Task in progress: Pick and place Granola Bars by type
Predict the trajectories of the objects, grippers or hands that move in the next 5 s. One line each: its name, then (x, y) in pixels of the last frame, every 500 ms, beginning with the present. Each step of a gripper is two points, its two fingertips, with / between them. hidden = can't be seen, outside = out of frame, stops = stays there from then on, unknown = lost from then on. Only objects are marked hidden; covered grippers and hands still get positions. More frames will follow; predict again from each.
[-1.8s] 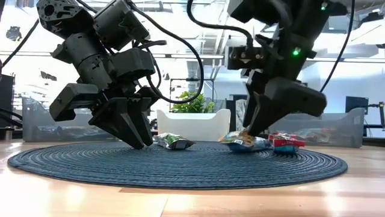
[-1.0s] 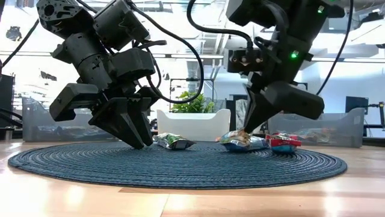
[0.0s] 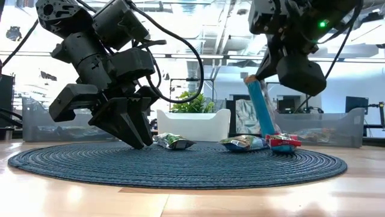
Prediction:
teal and orange granola bar: (263, 109) (283, 96) (279, 91) (279, 85) (299, 97) (311, 107) (313, 130) stops
robot's right gripper: (258, 78)/(258, 78) (278, 67)/(278, 67) (276, 64)/(276, 64) (278, 58)/(278, 58) (290, 67)/(290, 67) (306, 82)/(306, 82) (302, 89)/(306, 83) (248, 84)/(249, 78) (244, 109)/(235, 103) (247, 128)/(236, 123) (273, 130)/(259, 127)

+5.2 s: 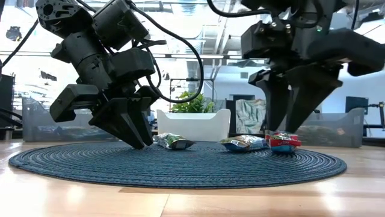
red granola bar: (283, 142) (282, 142) (282, 141) (282, 137) (251, 103) (220, 85) (209, 88) (205, 89) hidden hidden hidden
robot's left gripper: (150, 144)/(142, 148) (151, 144)/(143, 148) (151, 144)/(143, 148) (151, 144)/(143, 148) (151, 144)/(143, 148) (151, 144)/(144, 147) (153, 142)/(145, 146) (157, 139)/(150, 143) (158, 139)/(150, 143) (180, 111)/(172, 114) (200, 84)/(193, 88)
robot's right gripper: (289, 132)/(273, 130) (284, 136)/(273, 134) (282, 143)/(275, 142) (281, 143)/(281, 143) (247, 99)/(247, 99) (221, 85)/(221, 85) (194, 84)/(194, 84) (197, 88)/(197, 88) (196, 86)/(200, 83) (222, 79)/(222, 77) (280, 115)/(270, 111)

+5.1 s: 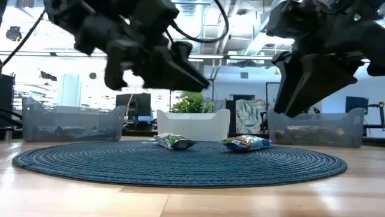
blue granola bar: (245, 143) (245, 143) (234, 142) (237, 141) (240, 140) (242, 137) (235, 123) (188, 95) (112, 91) (77, 112) (72, 130)
green and silver granola bar: (175, 142) (175, 142) (165, 140) stops
round blue woven placemat: (180, 163) (180, 163) (162, 160) (162, 160) (162, 160) (162, 160) (162, 160) (162, 160) (160, 160) (159, 160) (163, 161)
robot's left gripper: (208, 82)/(203, 85) (238, 121)/(234, 124) (231, 130)/(228, 133) (220, 140)/(218, 143) (222, 139)/(220, 141) (220, 140)/(220, 140) (221, 134)/(221, 134) (176, 103)/(176, 103) (89, 84)/(89, 84) (69, 96)/(69, 97) (76, 90)/(77, 97)
robot's right gripper: (286, 116)/(275, 112) (301, 153)/(291, 148) (287, 160)/(279, 157) (288, 161)/(280, 157) (288, 161)/(280, 158) (287, 161)/(280, 158) (287, 161)/(280, 158) (287, 161)/(279, 158) (285, 161)/(278, 157) stops

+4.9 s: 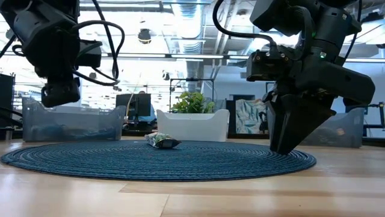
green and silver granola bar: (162, 140) (174, 142) (187, 143) (188, 143) (188, 143) (188, 143) (208, 143) (209, 143) (207, 142) (207, 142) (213, 141)
round blue woven placemat: (159, 160) (180, 162) (201, 173) (203, 175) (203, 175) (203, 175) (238, 175) (245, 175) stops
robot's left gripper: (74, 93)/(74, 98) (109, 81)/(108, 89) (148, 91)/(142, 99) (173, 105)/(167, 109) (173, 111)/(165, 115) (146, 135)/(140, 138) (156, 158)/(152, 160) stops
robot's right gripper: (283, 160)/(276, 157) (310, 166)/(301, 162) (318, 109)/(298, 107) (258, 118)/(251, 116) (245, 112)/(236, 112) (230, 94)/(221, 96) (225, 116)/(207, 111) (233, 146)/(214, 137) (229, 147)/(215, 136) (220, 139)/(213, 131) (217, 143)/(218, 143)

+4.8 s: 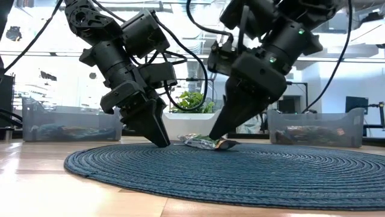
green and silver granola bar: (208, 142) (221, 139) (217, 131) (267, 107) (305, 88) (308, 96) (304, 106) (310, 118) (314, 123) stops
round blue woven placemat: (245, 175) (245, 175) (243, 174) (243, 174) (243, 174) (243, 174) (243, 174) (241, 174) (236, 173) (228, 173) (223, 173)
robot's left gripper: (155, 158)/(151, 161) (155, 158)/(151, 161) (155, 158)/(151, 161) (155, 158)/(151, 161) (155, 158)/(151, 161) (155, 158)/(151, 161) (156, 158)/(151, 160) (156, 158)/(151, 160) (155, 146)/(150, 148) (175, 95)/(169, 94) (156, 20)/(157, 21)
robot's right gripper: (213, 139)/(213, 138) (230, 152)/(230, 150) (235, 142)/(234, 141) (279, 117)/(279, 116) (320, 94)/(321, 93) (318, 101)/(318, 100) (318, 104)/(317, 103) (328, 106)/(328, 102) (323, 88)/(324, 81) (282, 60)/(285, 55) (269, 43)/(270, 38)

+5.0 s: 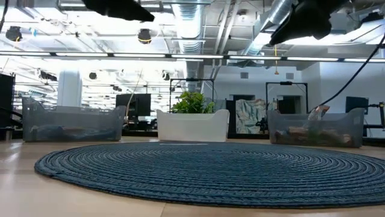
robot's left gripper: (156, 20)/(157, 21) (123, 30)/(122, 29) (107, 35)/(105, 33) (103, 36)/(101, 34) (103, 35)/(101, 32) (103, 34)/(100, 32) (103, 34)/(100, 32) (103, 35)/(100, 33) (99, 21)/(93, 17) (105, 36)/(101, 33) (102, 43)/(97, 41)
robot's right gripper: (269, 43)/(270, 38) (265, 33)/(264, 34) (266, 48)/(266, 51) (290, 25)/(287, 29) (298, 39)/(295, 41) (302, 43)/(298, 45) (297, 55)/(294, 58) (301, 56)/(297, 59) stops

